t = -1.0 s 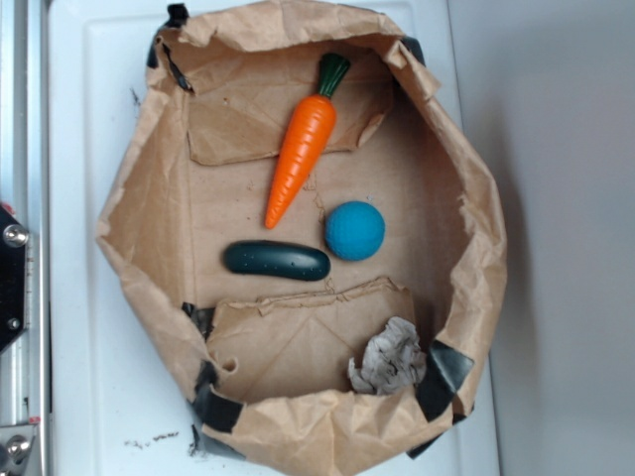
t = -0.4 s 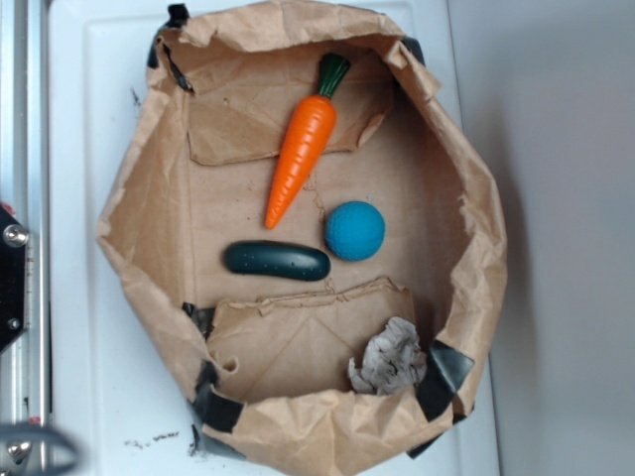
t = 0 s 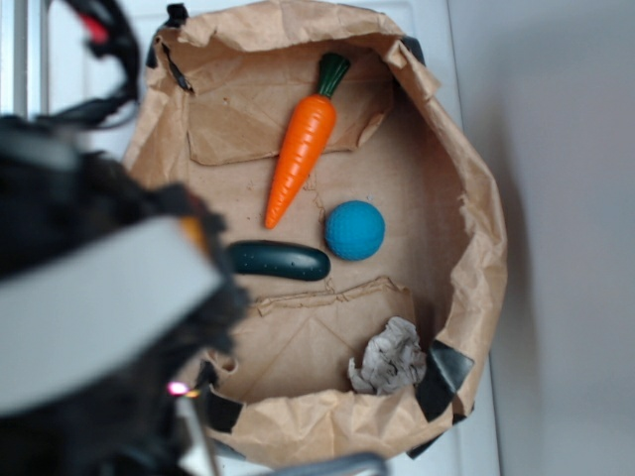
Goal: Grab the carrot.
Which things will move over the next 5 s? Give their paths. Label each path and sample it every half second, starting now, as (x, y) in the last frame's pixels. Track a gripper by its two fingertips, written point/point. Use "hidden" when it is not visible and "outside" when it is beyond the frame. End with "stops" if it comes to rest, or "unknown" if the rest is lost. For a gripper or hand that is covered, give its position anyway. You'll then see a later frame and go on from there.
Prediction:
orange toy carrot: (305, 142) (305, 142) (305, 142) (305, 142) (305, 142) (305, 142) (305, 142) (305, 142) (305, 142) (302, 140) (295, 132)
blue dimpled ball: (354, 230) (354, 230) (354, 230) (354, 230) (354, 230) (354, 230) (354, 230) (354, 230) (354, 230) (347, 227) (342, 218)
black robot gripper: (149, 362)/(189, 456) (246, 244)/(294, 349) (258, 223)/(303, 332) (322, 174)/(377, 266) (302, 137)/(366, 215) (281, 128)/(352, 194) (279, 127)/(352, 193) (278, 122)/(351, 191) (282, 102)/(358, 172) (263, 126)/(324, 184) (272, 127)/(310, 169)

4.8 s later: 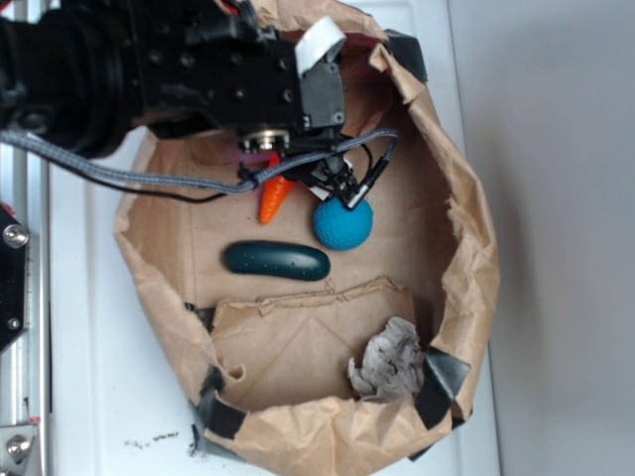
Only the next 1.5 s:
blue dimpled ball: (342, 221) (343, 215) (353, 222) (363, 228)
black robot gripper: (266, 131)/(312, 178) (277, 124)/(308, 161) (272, 122)/(306, 167) (267, 121)/(304, 173)

